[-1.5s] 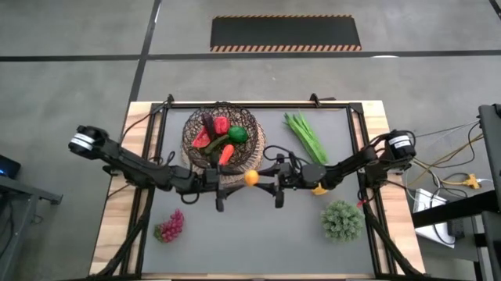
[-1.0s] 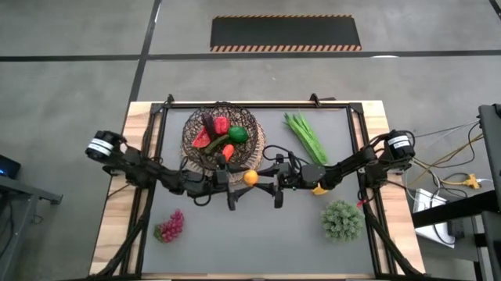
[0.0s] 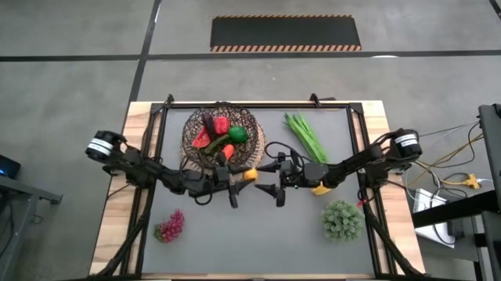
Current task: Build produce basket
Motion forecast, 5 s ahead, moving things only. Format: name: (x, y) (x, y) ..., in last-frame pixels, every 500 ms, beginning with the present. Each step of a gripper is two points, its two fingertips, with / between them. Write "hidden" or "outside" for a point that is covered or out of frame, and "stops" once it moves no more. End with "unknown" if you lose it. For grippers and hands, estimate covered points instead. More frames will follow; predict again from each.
small orange fruit: (250, 174) (246, 159) (241, 145) (240, 140) (241, 142) (242, 144) stops
robot's left gripper: (251, 170)/(254, 178) (240, 146)/(245, 153) (237, 130)/(242, 135) (239, 134)/(244, 139) (240, 135)/(245, 140) (239, 135)/(246, 141) (238, 131)/(247, 139) (241, 146)/(246, 161) (238, 176)/(238, 195) (231, 169)/(231, 189) (228, 167)/(228, 187)
robot's right gripper: (255, 184)/(256, 169) (272, 172)/(275, 155) (277, 165)/(282, 148) (277, 164)/(283, 147) (277, 164)/(283, 148) (277, 164)/(283, 148) (277, 165)/(283, 148) (277, 165)/(283, 150) (276, 165)/(283, 152) (287, 147)/(299, 137) (298, 142)/(310, 134)

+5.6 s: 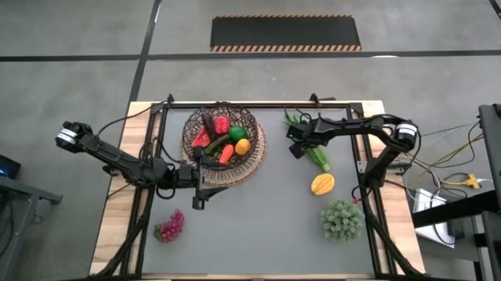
long green leafy vegetable: (308, 140) (306, 134) (303, 128) (291, 125) (279, 146) (275, 160) (273, 162) (270, 161) (268, 160) (259, 154) (228, 132)
robot's left gripper: (228, 167)/(228, 186) (228, 167)/(228, 186) (228, 167)/(228, 186) (228, 166)/(228, 186) (230, 167)/(230, 187) (249, 170)/(251, 189) (265, 166)/(268, 185) (267, 165)/(270, 177) (268, 171)/(269, 171) (257, 159)/(257, 160) (219, 127)/(220, 128)
robot's right gripper: (300, 145)/(311, 137) (302, 143)/(309, 139) (303, 139)/(308, 135) (292, 127)/(295, 123) (284, 160)/(282, 155) (275, 173)/(272, 167) (273, 175)/(270, 169) (273, 175)/(270, 169) (274, 177)/(268, 167) (279, 173)/(270, 157) (279, 173)/(272, 159)

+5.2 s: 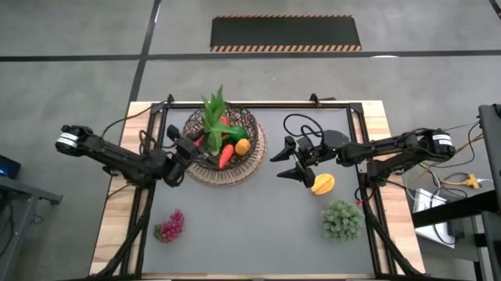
long green leafy vegetable: (215, 123) (209, 130) (208, 132) (206, 131) (203, 129) (209, 127) (216, 126) stops
robot's left gripper: (211, 126)/(211, 126) (205, 133)/(206, 133) (206, 136)/(207, 136) (200, 134)/(206, 137) (196, 130)/(204, 135) (192, 128)/(200, 132) (204, 139)/(210, 145) (216, 173)/(220, 182) (225, 195)/(229, 206) (200, 212)/(205, 220) (169, 218)/(175, 224)

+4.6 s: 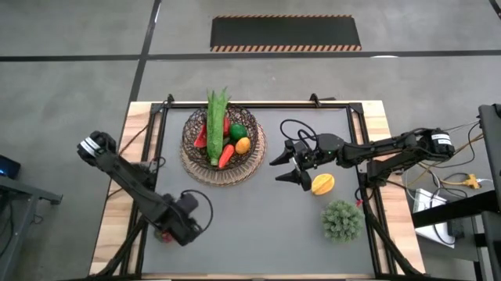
purple grape bunch: (170, 227) (170, 227) (170, 227) (174, 229) (178, 230) (201, 201) (224, 172) (234, 147) (234, 138) (237, 137) (239, 137)
robot's left gripper: (186, 215)/(192, 222) (168, 218)/(175, 224) (171, 221)/(177, 227) (174, 223)/(175, 224) (178, 229)/(178, 230) (206, 222)/(207, 223) (228, 177)/(228, 177) (229, 140)/(229, 141) (232, 137)/(233, 137) (229, 133)/(232, 137) (231, 139)/(235, 145)

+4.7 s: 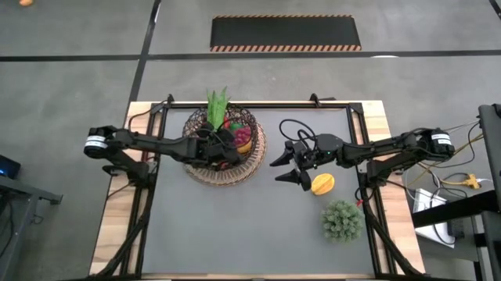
yellow star fruit: (323, 184) (323, 184) (323, 184) (323, 184) (323, 184) (322, 184) (314, 181) (286, 168) (257, 154) (234, 144) (232, 145)
robot's left gripper: (229, 132)/(233, 137) (238, 154)/(242, 161) (241, 184)/(241, 192) (237, 181)/(238, 189) (236, 181)/(237, 189) (236, 181)/(237, 189) (235, 181)/(236, 189) (219, 175)/(220, 183) (208, 166)/(210, 175) stops
robot's right gripper: (275, 177)/(270, 165) (275, 184)/(271, 174) (286, 186)/(292, 177) (326, 190)/(325, 176) (323, 187)/(321, 176) (323, 186)/(322, 181) (318, 184)/(318, 184) (285, 180)/(285, 180) (249, 156)/(249, 156) (242, 148)/(242, 148) (239, 149)/(239, 149)

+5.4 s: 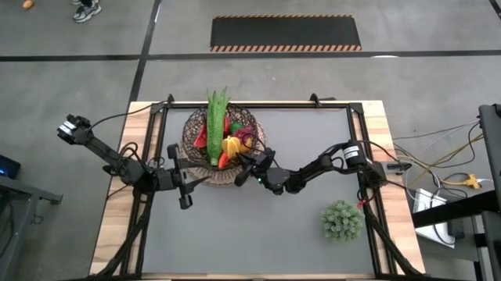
robot's left gripper: (208, 166)/(210, 175) (208, 166)/(210, 175) (208, 166)/(210, 175) (209, 167)/(211, 176) (198, 205)/(195, 212) (197, 165)/(198, 172) (190, 162)/(190, 162) (196, 168)/(196, 168) (199, 171)/(199, 171) stops
robot's right gripper: (237, 152)/(237, 152) (236, 153)/(237, 152) (234, 155)/(239, 150) (233, 164)/(238, 158) (266, 202)/(266, 197) (300, 153)/(300, 153) (319, 149)/(319, 149) (342, 155)/(342, 155) stops

